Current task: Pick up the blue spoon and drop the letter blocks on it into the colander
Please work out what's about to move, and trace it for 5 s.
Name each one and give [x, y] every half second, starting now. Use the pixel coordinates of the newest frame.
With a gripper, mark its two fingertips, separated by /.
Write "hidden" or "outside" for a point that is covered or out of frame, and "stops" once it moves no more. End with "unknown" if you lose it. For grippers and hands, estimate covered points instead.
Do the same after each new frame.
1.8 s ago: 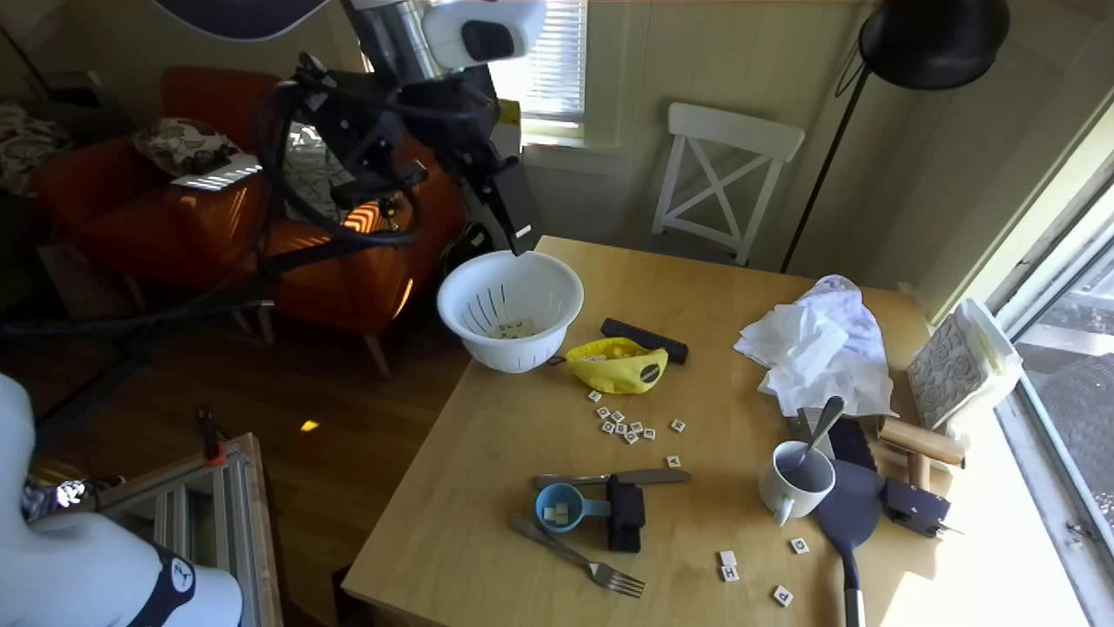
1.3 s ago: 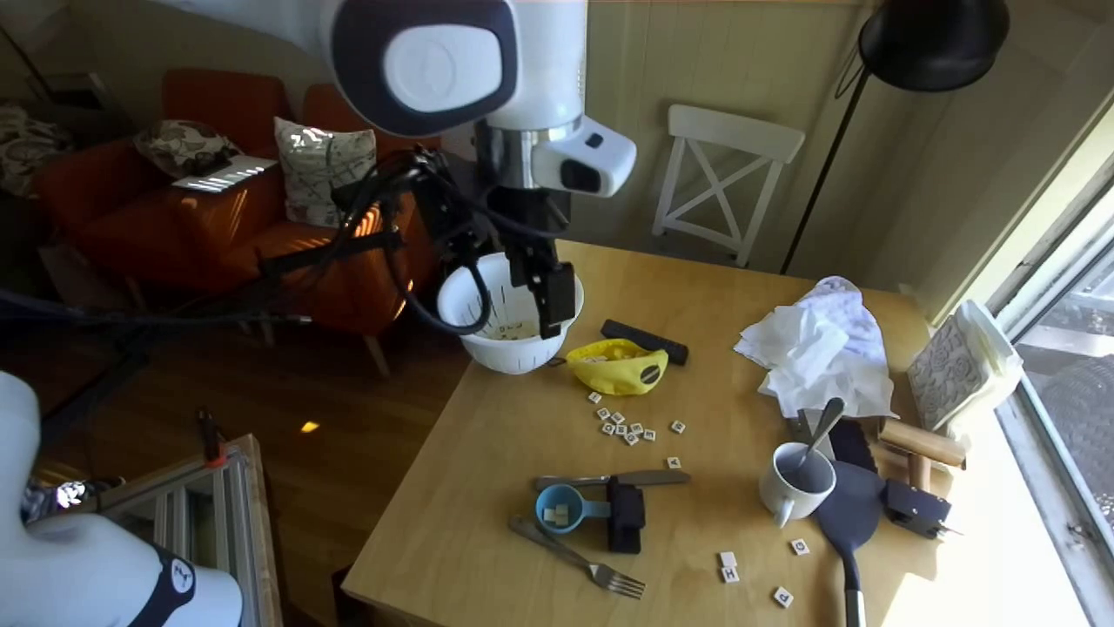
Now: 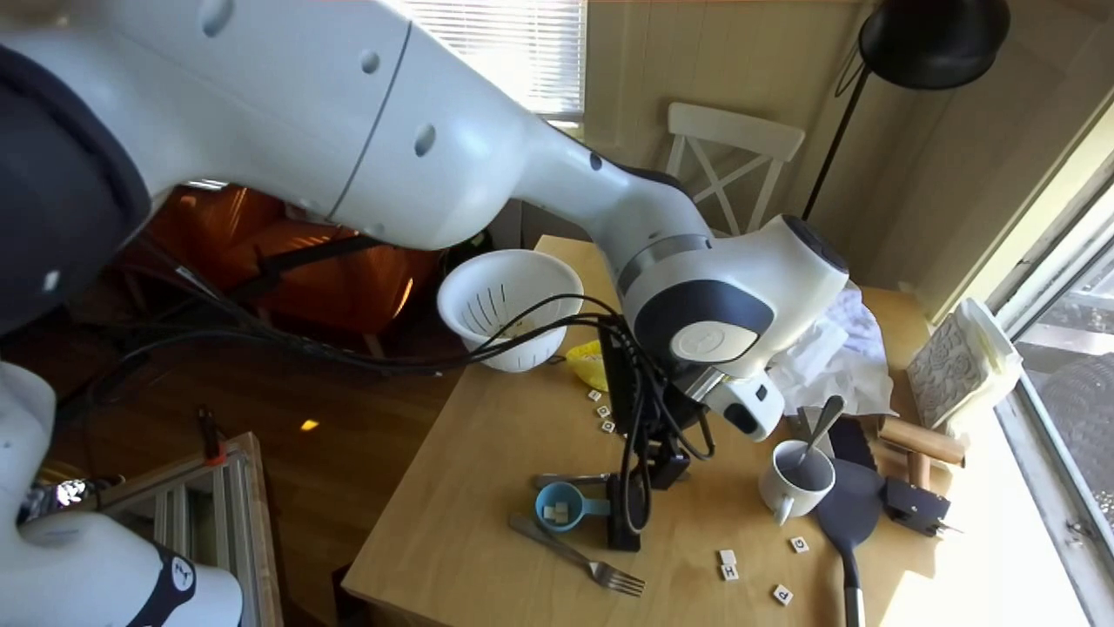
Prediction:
gripper: [632, 484]/[620, 424] [623, 511]/[613, 452] [628, 515]/[620, 457] [645, 530]/[641, 476] [658, 552]/[655, 497] [641, 550]/[638, 496] [634, 544]/[634, 489] [640, 546]/[640, 492] [634, 531]/[634, 497] stops

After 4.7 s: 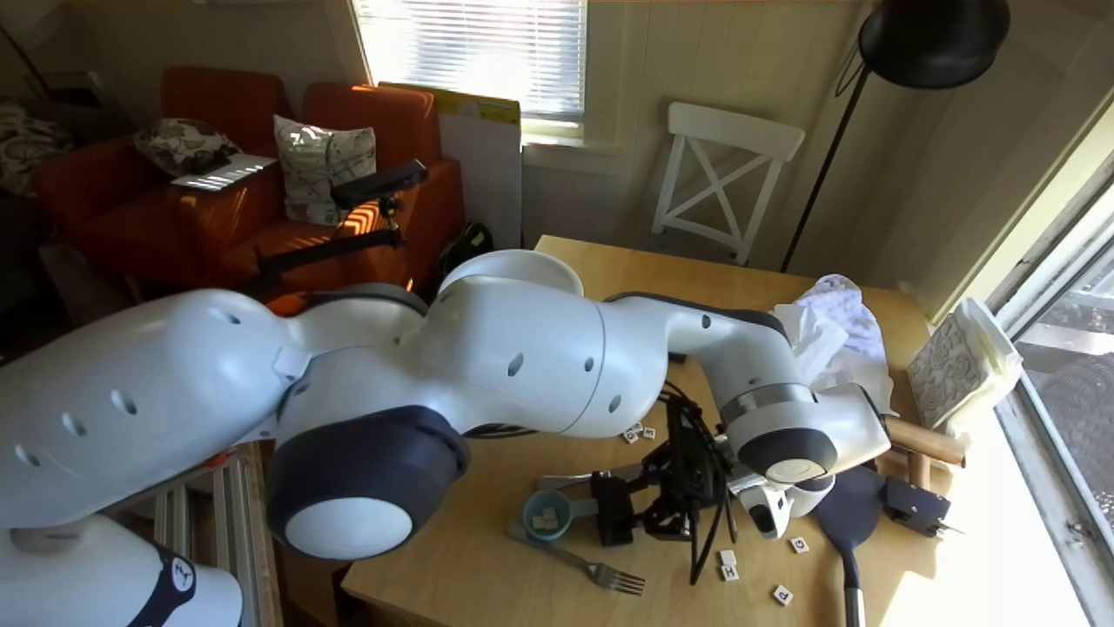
blue measuring spoon with black grip: [580, 512] [599, 506] [622, 499] [630, 498] [596, 507] [572, 513] [563, 516] stops
small cream letter blocks: [545, 519] [566, 517] [589, 516] [597, 516] [561, 518] [536, 523] [527, 526] stops
gripper: [626, 528]/[626, 498] [635, 524]/[634, 493] [667, 506]/[666, 474] [672, 504]/[671, 472] [645, 517]/[644, 486] [618, 530]/[619, 499] [612, 535]/[612, 493] [610, 541]/[607, 485] [607, 538]/[600, 484] stops

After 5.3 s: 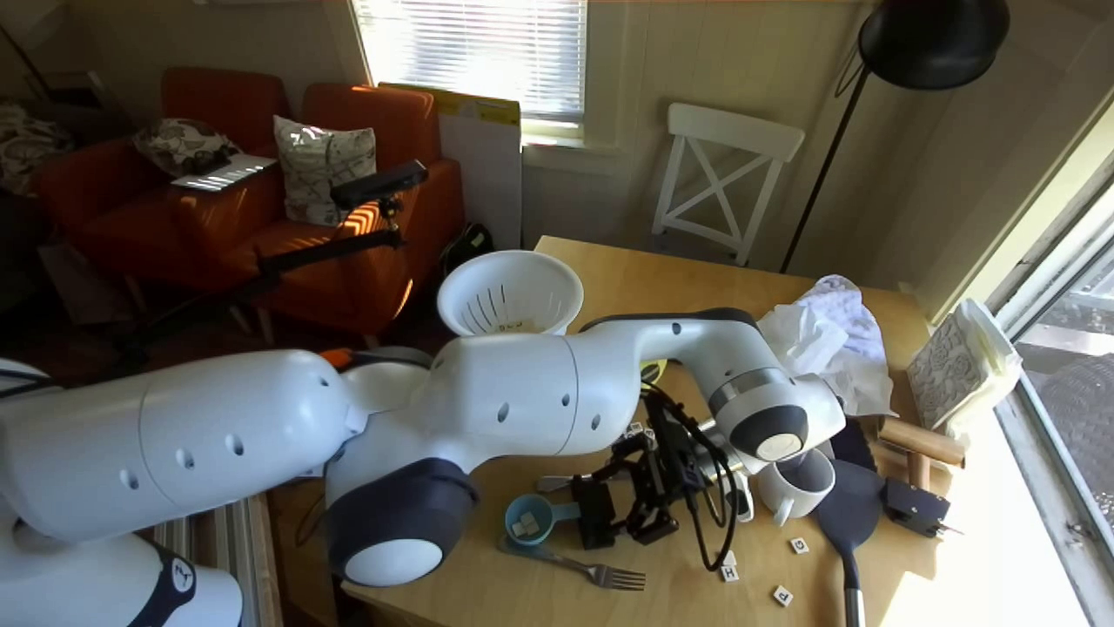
blue measuring spoon with black grip: [560, 516] [560, 516] [560, 515] [561, 513] [575, 503] [600, 450] [575, 377] [543, 318] [549, 292] [554, 265] [560, 254]
small cream letter blocks: [526, 524] [526, 524] [526, 524] [527, 522] [540, 514] [562, 465] [537, 397] [509, 342] [516, 316] [524, 291] [530, 279]
gripper: [606, 535]/[596, 485] [605, 539]/[595, 490] [603, 536]/[593, 490] [598, 529]/[591, 495] [614, 520]/[606, 486] [654, 465]/[643, 429] [622, 380]/[608, 348] [566, 310]/[549, 289] [554, 276]/[535, 257] [580, 258]/[562, 236] [601, 251]/[586, 222]

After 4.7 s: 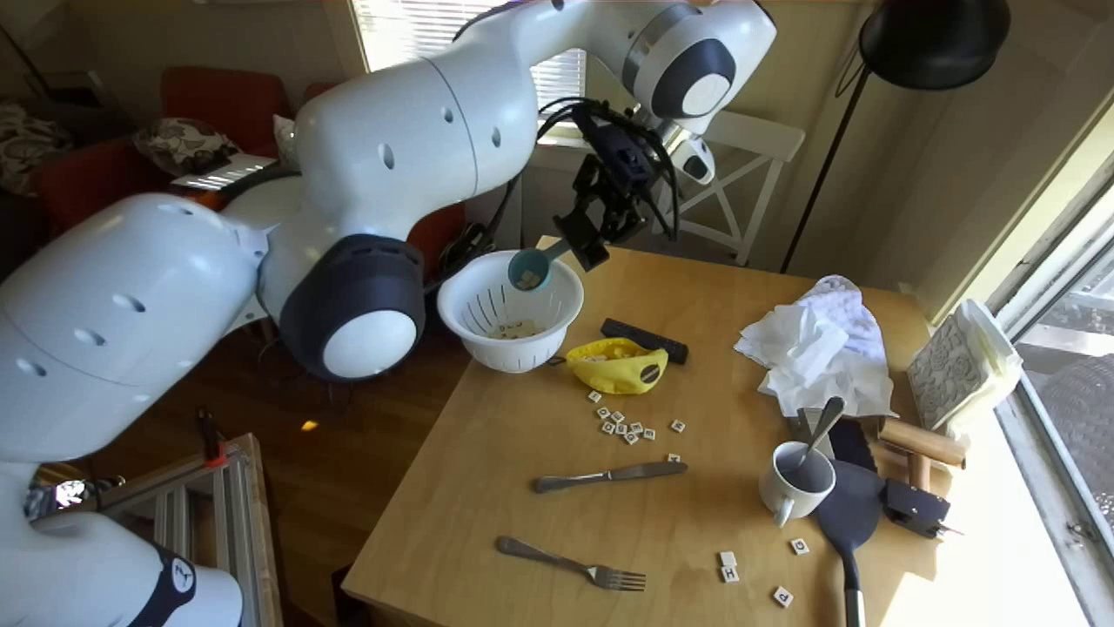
blue measuring spoon with black grip: [557, 253] [564, 255] [554, 260] [545, 263] hidden hidden [519, 228] [522, 216] [524, 216] [529, 221] [544, 229]
small cream letter blocks: [527, 279] [533, 279] [524, 282] [515, 284] hidden hidden hidden [491, 232] [491, 232] [499, 239] hidden
gripper: [591, 252]/[574, 227] [604, 256]/[591, 225] [585, 266]/[572, 236] [577, 264]/[568, 233] [583, 259]/[578, 225] [560, 262]/[558, 228] [553, 252]/[552, 219] [554, 239]/[556, 206] [554, 239]/[556, 205] [557, 244]/[559, 212] [575, 251]/[574, 222]

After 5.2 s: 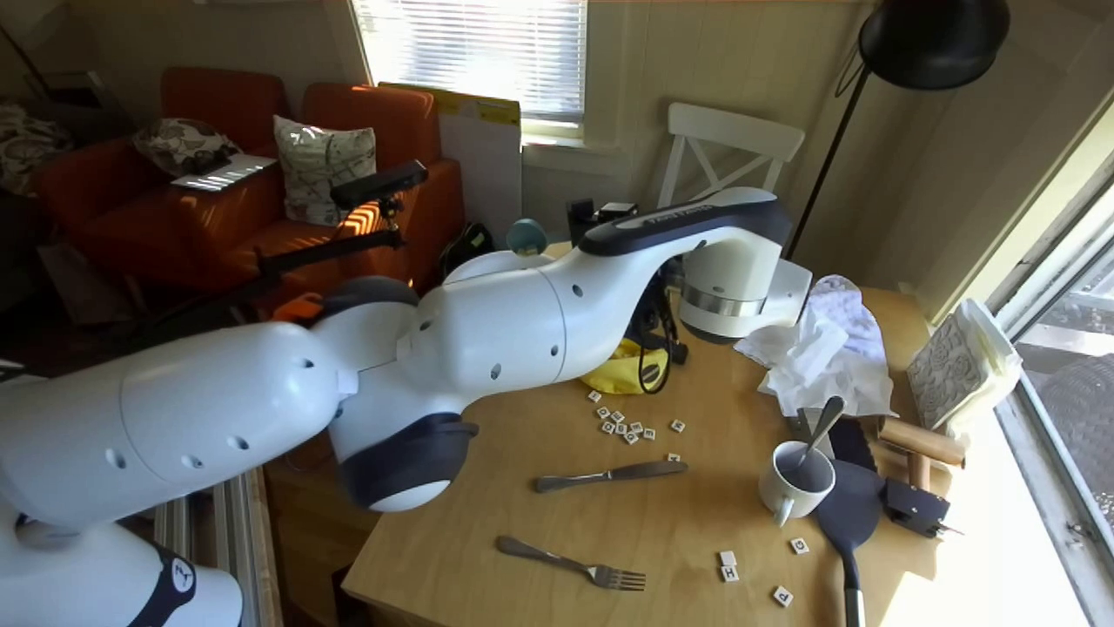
blue measuring spoon with black grip: [552, 233] [568, 248] hidden hidden hidden [544, 249] [574, 286] [581, 342] [588, 392] [605, 417] [626, 484]
gripper: [584, 252]/[581, 224] [600, 257]/[591, 232] [617, 250]/[602, 229] [584, 222]/[572, 196] [552, 200]/[538, 169] [575, 254]/[560, 225] [623, 289]/[612, 256] [636, 363]/[633, 328] [615, 419]/[620, 387] [637, 437]/[643, 406] [660, 516]/[667, 481]

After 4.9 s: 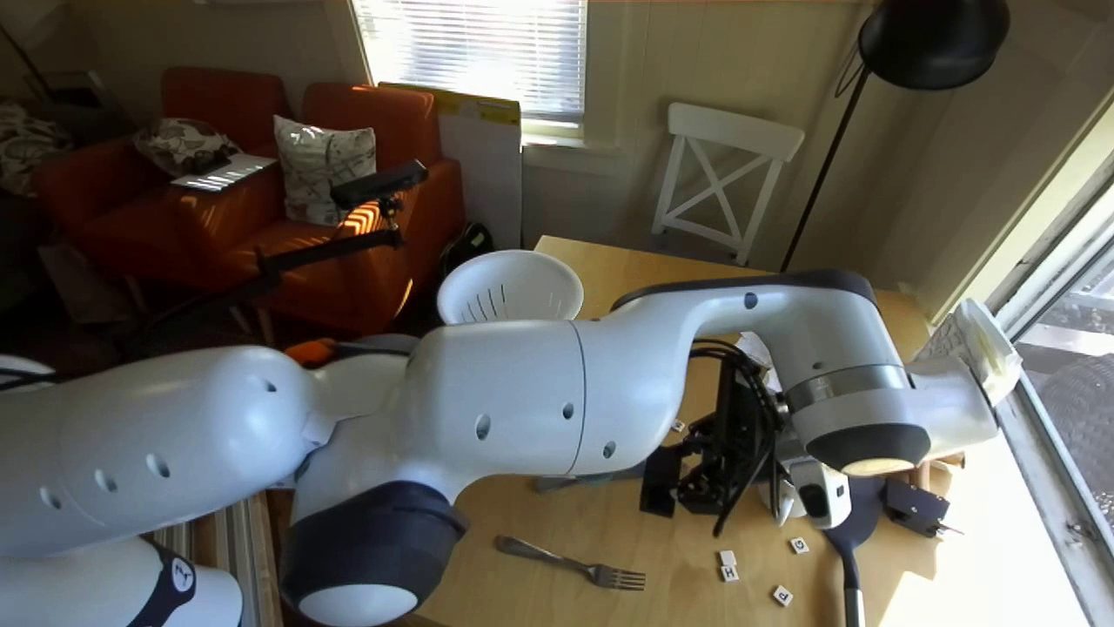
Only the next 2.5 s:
blue measuring spoon with black grip: [628, 467] [620, 526] [604, 520] [590, 515] stops
gripper: [659, 493]/[666, 460] [653, 552]/[661, 515] [639, 544]/[646, 508] [629, 541]/[635, 505] [622, 546]/[629, 498] [666, 535]/[667, 474]

